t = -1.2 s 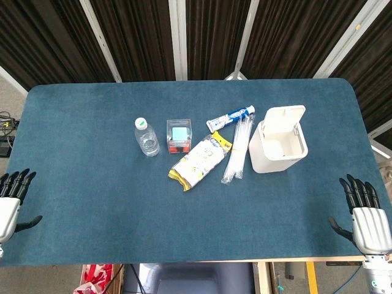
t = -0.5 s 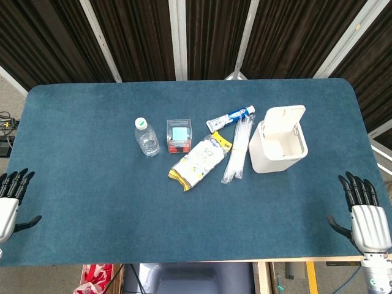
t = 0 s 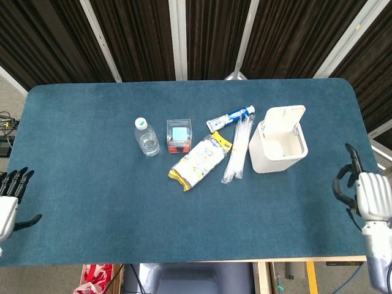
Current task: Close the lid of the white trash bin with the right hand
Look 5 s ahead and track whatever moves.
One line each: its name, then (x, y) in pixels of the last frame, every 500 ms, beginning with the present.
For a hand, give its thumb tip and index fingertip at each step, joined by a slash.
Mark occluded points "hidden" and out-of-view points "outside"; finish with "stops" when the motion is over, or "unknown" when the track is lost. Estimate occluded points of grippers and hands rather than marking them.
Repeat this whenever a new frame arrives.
right robot hand: (336, 179)/(347, 145) (333, 130)/(332, 101) (313, 107)/(306, 87) (298, 108)/(290, 99) (298, 112)/(290, 108) (298, 125)/(287, 123) (299, 137)/(287, 137) (298, 145)/(286, 143) (295, 151)/(283, 145) (295, 152)/(283, 147) (305, 142)/(297, 126)

